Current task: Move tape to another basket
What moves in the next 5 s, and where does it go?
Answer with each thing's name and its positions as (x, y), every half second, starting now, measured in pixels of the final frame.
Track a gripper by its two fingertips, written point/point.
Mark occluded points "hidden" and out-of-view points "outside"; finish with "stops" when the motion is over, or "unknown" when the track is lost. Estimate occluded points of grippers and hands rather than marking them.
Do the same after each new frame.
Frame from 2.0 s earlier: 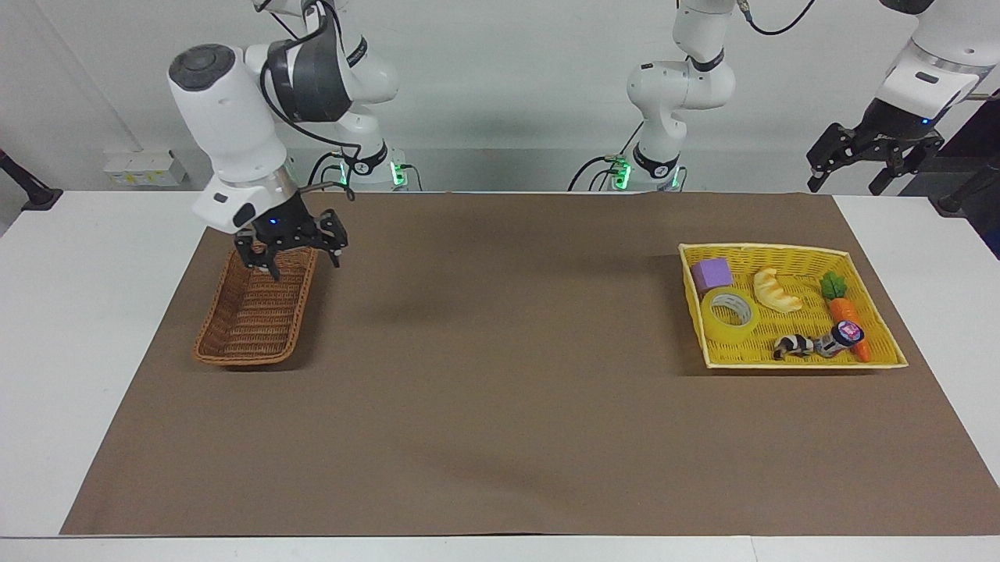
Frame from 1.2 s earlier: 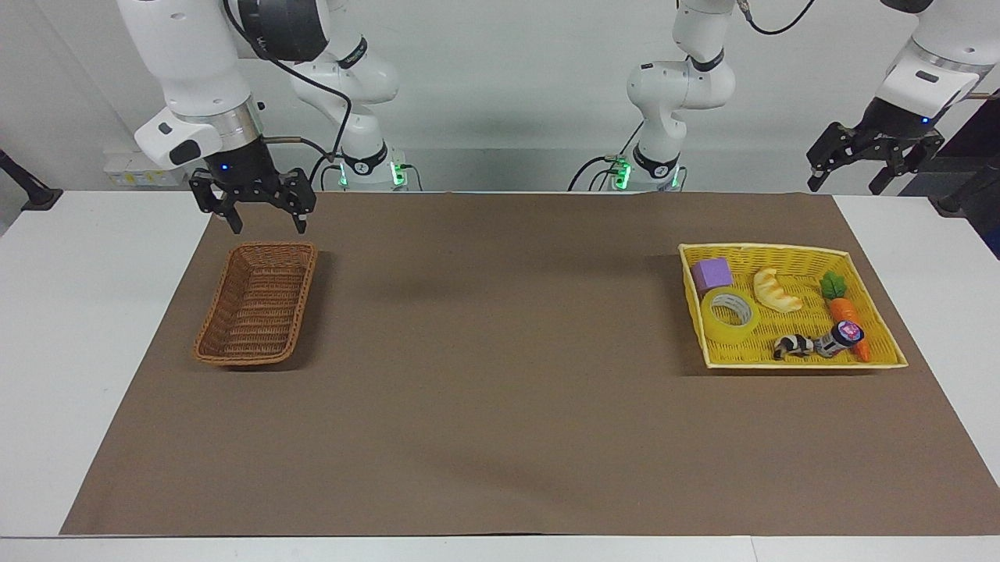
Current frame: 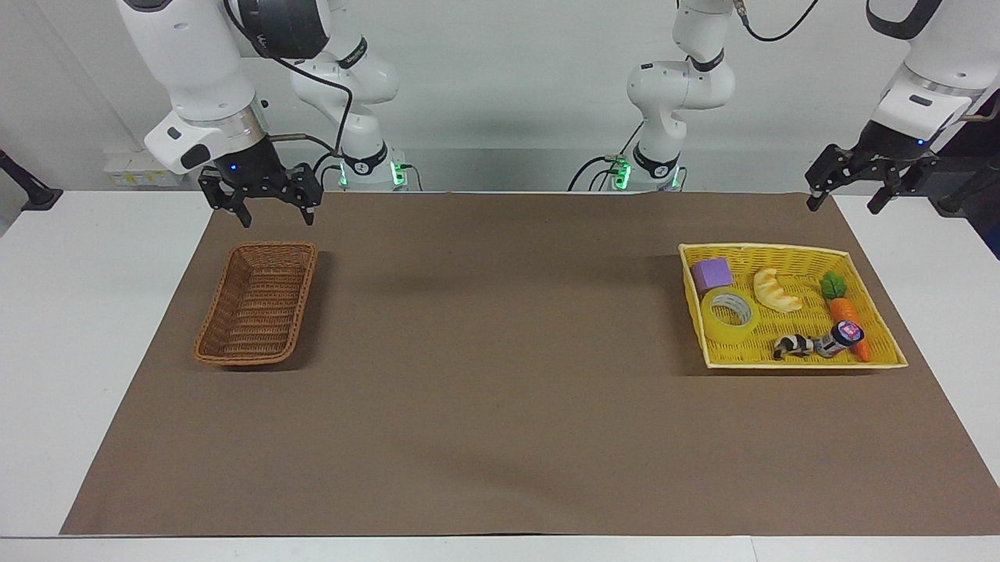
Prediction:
yellow tape roll: (728, 314) (728, 314) (728, 314) (728, 314) (728, 314) (731, 317) (740, 304) (670, 291) (589, 282) (531, 272) (509, 267)
robot's left gripper: (816, 208)/(872, 210) (789, 268)/(842, 270) (763, 300)/(811, 303) (742, 318)/(786, 321) (745, 322)/(763, 323) (749, 322)/(759, 323) (763, 306)/(774, 307) (685, 298)/(695, 300) (605, 288)/(614, 289) (545, 276)/(555, 277) (525, 269)/(534, 270)
robot's right gripper: (250, 222)/(308, 220) (257, 223)/(313, 219) (268, 227)/(322, 217) (293, 231)/(344, 218) (325, 256)/(371, 241) (354, 263)/(396, 245) (384, 273)/(421, 251) (409, 270)/(442, 245) (434, 272)/(467, 247) (466, 271)/(501, 246) (473, 273)/(507, 249)

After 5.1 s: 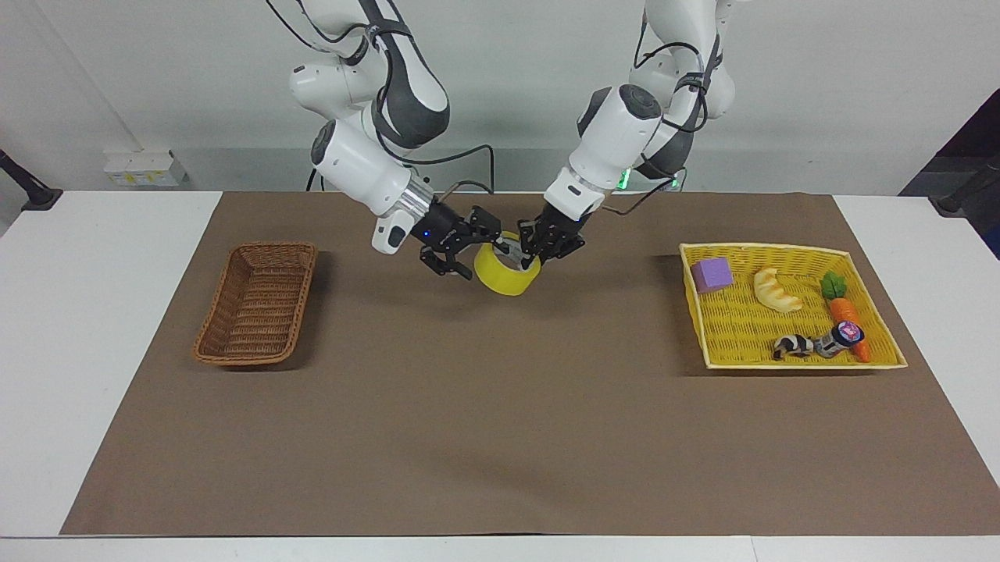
yellow tape roll: (506, 265) (503, 266) (502, 267) (500, 267) (474, 270) (411, 267) (333, 260) (258, 259) (249, 276) (257, 284) (253, 286)
robot's left gripper: (524, 268)/(533, 270) (519, 268)/(528, 270) (513, 266)/(540, 270) (541, 263)/(581, 269) (607, 271)/(651, 274) (701, 276)/(750, 281) (767, 231)/(825, 235) (785, 200)/(846, 202) stops
robot's right gripper: (472, 275)/(506, 251) (492, 276)/(502, 270) (498, 276)/(498, 276) (498, 277)/(498, 277) (476, 279)/(476, 279) (399, 272)/(399, 272) (324, 264)/(324, 264) (248, 262)/(248, 262) (238, 277)/(239, 277) (245, 282)/(257, 284) (223, 280)/(260, 285)

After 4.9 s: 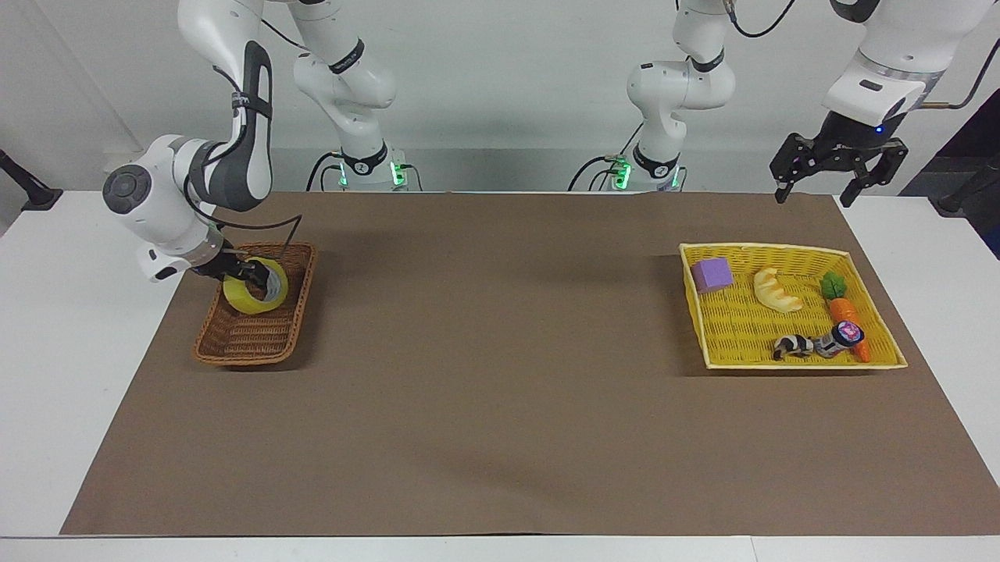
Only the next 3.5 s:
robot's right gripper: (230, 281)/(262, 285) (204, 277)/(249, 283) (214, 284)/(264, 288) (242, 268)/(296, 272) (231, 203)/(288, 206) (236, 191)/(293, 193) (236, 191)/(293, 193) unknown

